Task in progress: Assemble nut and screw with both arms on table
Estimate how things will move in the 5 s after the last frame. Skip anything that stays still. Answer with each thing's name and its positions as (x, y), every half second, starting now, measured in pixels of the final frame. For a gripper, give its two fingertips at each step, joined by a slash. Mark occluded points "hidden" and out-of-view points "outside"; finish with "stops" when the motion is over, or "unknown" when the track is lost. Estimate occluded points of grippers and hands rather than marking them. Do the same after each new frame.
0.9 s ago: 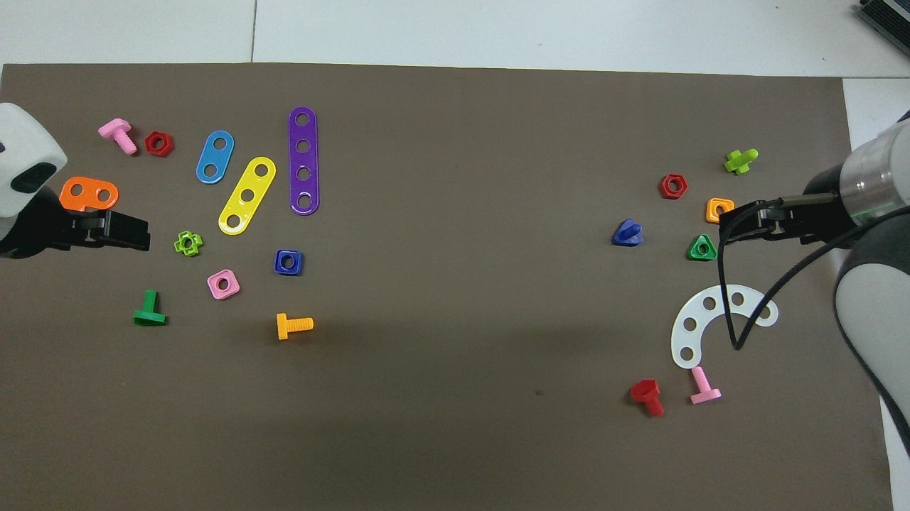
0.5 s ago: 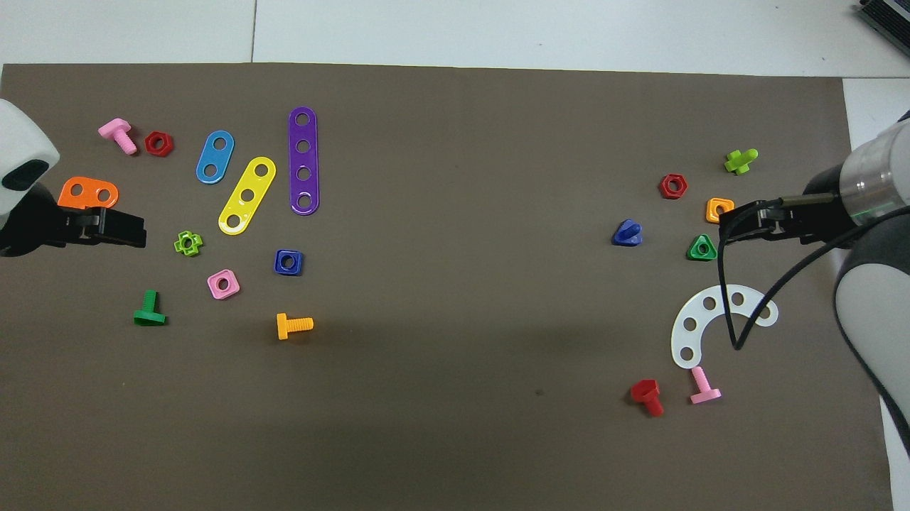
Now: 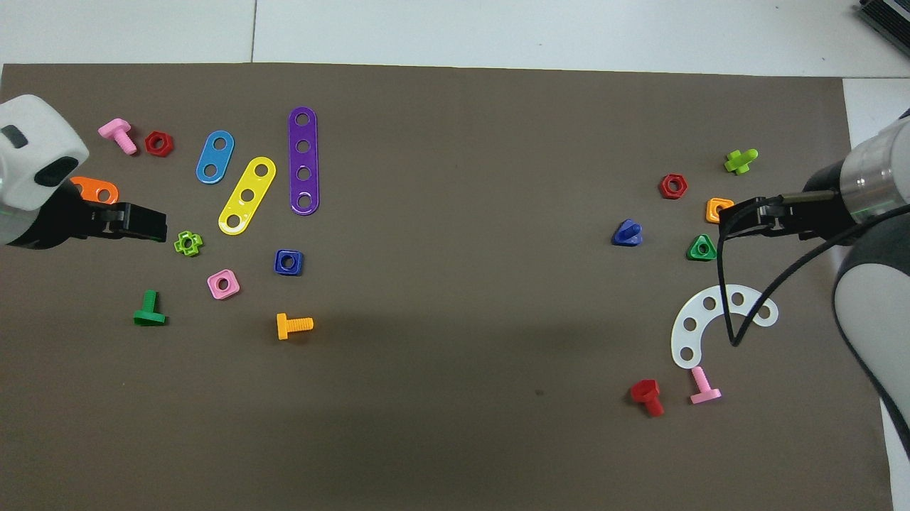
blue square nut: (289, 263) (289, 263) (289, 263) (289, 263) (289, 263) (287, 263) (281, 245) (280, 230) (303, 226) (354, 237) (415, 262)
blue screw: (627, 233) (627, 233) (627, 233) (627, 233) (627, 233) (626, 233) (575, 245) (518, 265) hidden hidden hidden
robot's left gripper: (158, 230)/(84, 228) (246, 213)/(187, 208) (279, 229)/(227, 224) (310, 248)/(263, 240) (305, 253)/(267, 248) (297, 254)/(274, 251) (294, 239)/(270, 235) (293, 218)/(268, 214) (309, 214)/(284, 212) (365, 222)/(339, 221) (437, 255)/(410, 256)
robot's right gripper: (800, 230)/(726, 232) (765, 209)/(702, 210) (715, 192)/(661, 193) (662, 197)/(617, 200) (648, 220)/(612, 223) (638, 224)/(628, 225) (594, 230)/(584, 230) (507, 266)/(497, 263) (465, 289)/(456, 285) (492, 280)/(448, 260) (569, 266)/(513, 249)

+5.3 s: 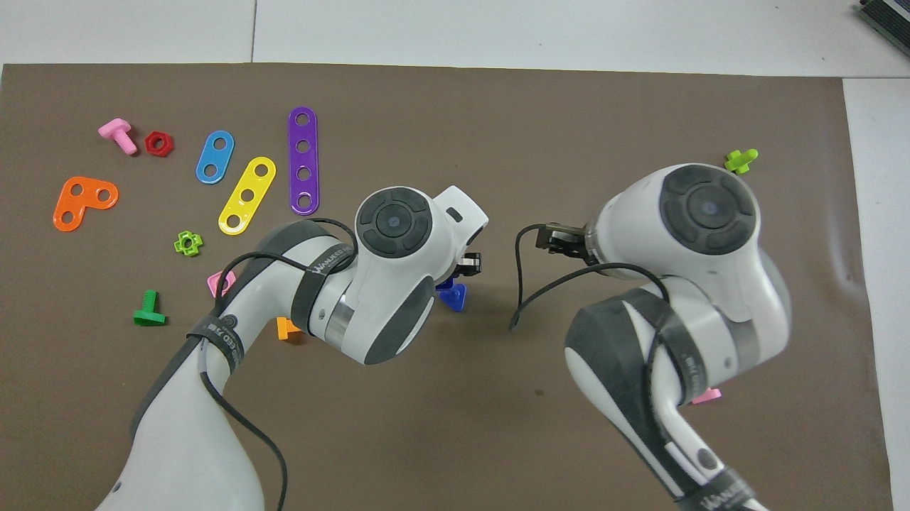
blue square nut: (446, 275) hidden hidden (454, 305) stops
robot's left gripper: (457, 271)/(430, 271) (464, 284)/(439, 284) (465, 297)/(441, 296) (470, 293)/(434, 292) (468, 271)/(417, 270) (374, 201)/(316, 206) (240, 190)/(175, 190) (187, 211)/(120, 213) (148, 199)/(73, 201) (110, 217)/(26, 221) (107, 219)/(23, 223)
robot's right gripper: (638, 258)/(578, 245) (773, 235)/(705, 233) (806, 223)/(732, 222) (809, 246)/(733, 247) (819, 241)/(741, 243) (814, 244)/(738, 244) (817, 231)/(740, 232) stops

